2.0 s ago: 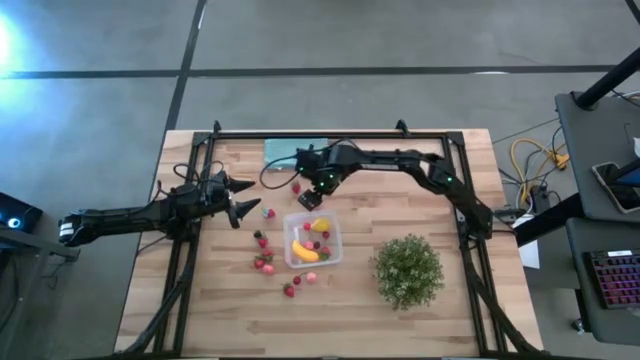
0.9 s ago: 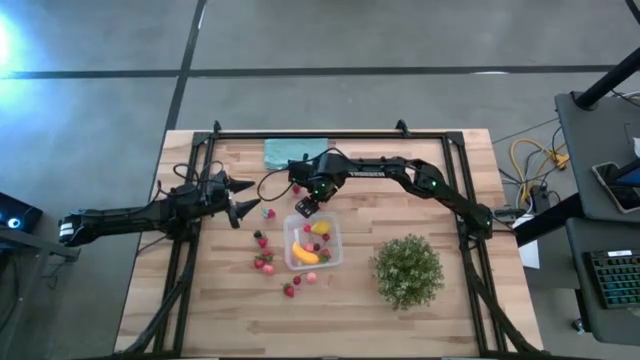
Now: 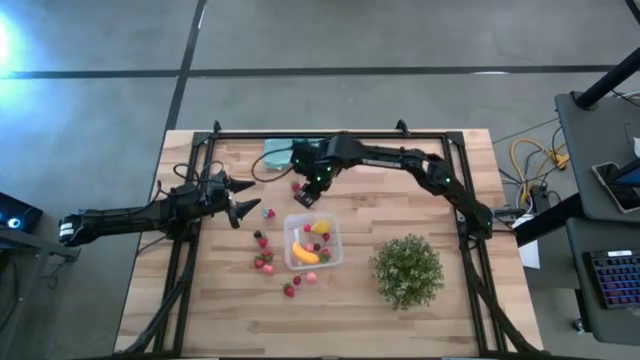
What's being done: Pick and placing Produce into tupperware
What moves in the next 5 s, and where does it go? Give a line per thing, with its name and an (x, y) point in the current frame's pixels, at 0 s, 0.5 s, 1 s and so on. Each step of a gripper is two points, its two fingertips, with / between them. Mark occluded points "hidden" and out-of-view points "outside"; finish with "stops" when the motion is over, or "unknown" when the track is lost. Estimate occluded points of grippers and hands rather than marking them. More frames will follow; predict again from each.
robot's right gripper: (309, 199)/(313, 195) (311, 233)/(313, 226) (311, 228)/(314, 212) (311, 195)/(322, 183) (308, 190)/(318, 179) (309, 194)/(318, 183) (313, 197)/(322, 187) (315, 194)/(319, 190) (309, 203)/(311, 199) (305, 234)/(308, 224) (288, 196)/(295, 184)

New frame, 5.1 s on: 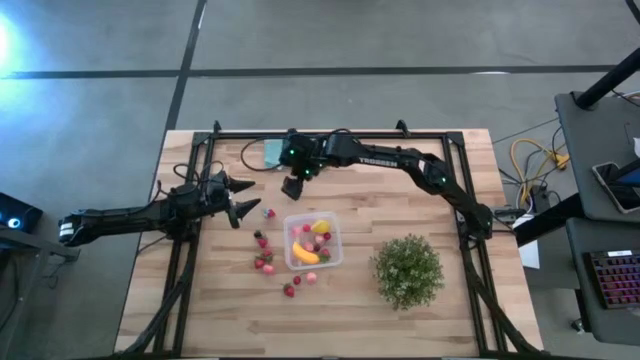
red strawberry: hidden hidden hidden hidden hidden hidden hidden (294, 188) hidden (307, 243) hidden
robot's right gripper: (285, 189)/(291, 177) (294, 191)/(299, 179) (296, 190)/(299, 178) (293, 190)/(297, 177) (294, 190)/(298, 180) (293, 189)/(298, 181) (295, 187)/(298, 182) (297, 186)/(299, 182) (311, 223)/(311, 217) (305, 229)/(308, 217) (290, 224)/(300, 211)

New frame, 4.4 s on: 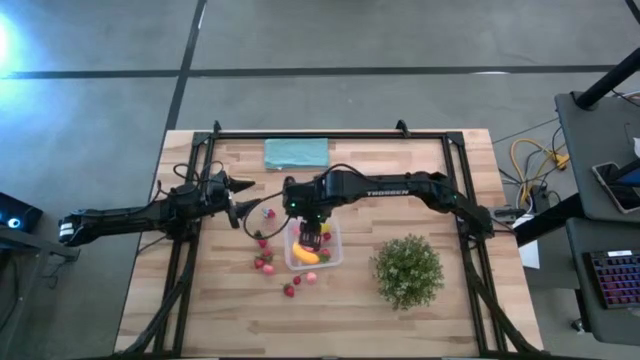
robot's right gripper: (306, 230)/(308, 220) (292, 225)/(302, 212) (282, 214)/(294, 203) (301, 264)/(310, 249) (319, 302)/(325, 286) (311, 294)/(319, 280) (308, 283)/(317, 270) (308, 283)/(315, 273) (310, 289)/(315, 282) (308, 247)/(315, 240) (303, 239)/(314, 224)

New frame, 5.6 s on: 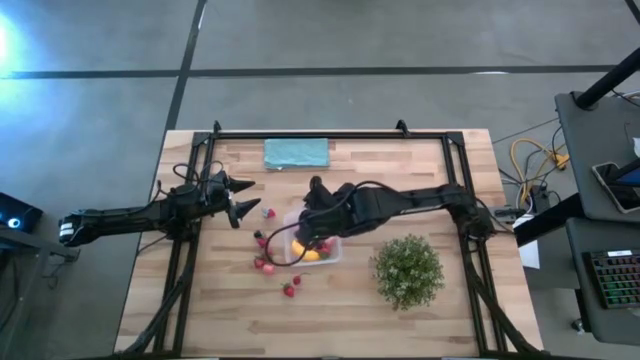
robot's left gripper: (255, 184)/(260, 199) (255, 185)/(260, 199) (260, 201)/(257, 213) (259, 199)/(256, 215) (262, 198)/(260, 214) (267, 198)/(265, 214) (284, 189)/(284, 205) (274, 186)/(277, 204) (264, 178)/(266, 197) (272, 190)/(270, 210) (269, 195)/(273, 213)
robot's right gripper: (310, 218)/(323, 206) (306, 224)/(320, 212) (295, 229)/(306, 214) (289, 233)/(295, 217) (269, 242)/(273, 226) (327, 216)/(330, 203) (383, 204)/(381, 191) (411, 200)/(408, 187) (408, 208)/(407, 197) stops

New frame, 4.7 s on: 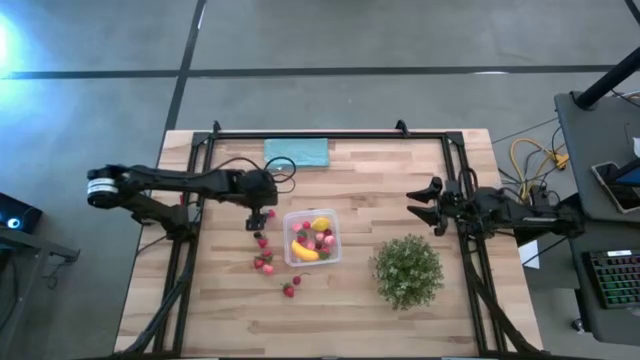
robot's left gripper: (271, 193)/(271, 212) (270, 195)/(274, 213) (272, 191)/(273, 210) (271, 194)/(274, 212) (269, 195)/(269, 214) (270, 202)/(268, 219) (272, 206)/(271, 219) (274, 209)/(273, 217) (274, 199)/(273, 208) (297, 221)/(294, 230) (305, 227)/(303, 243)

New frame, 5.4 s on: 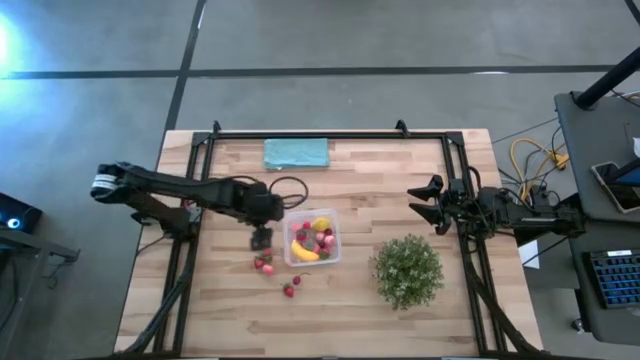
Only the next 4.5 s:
robot's left gripper: (272, 212)/(273, 229) (258, 225)/(254, 241) (263, 227)/(259, 243) (263, 232)/(260, 241) (265, 232)/(263, 240) (262, 229)/(261, 234) (287, 215)/(286, 221) (309, 228)/(309, 240) (261, 218)/(272, 227) (258, 229)/(270, 236)

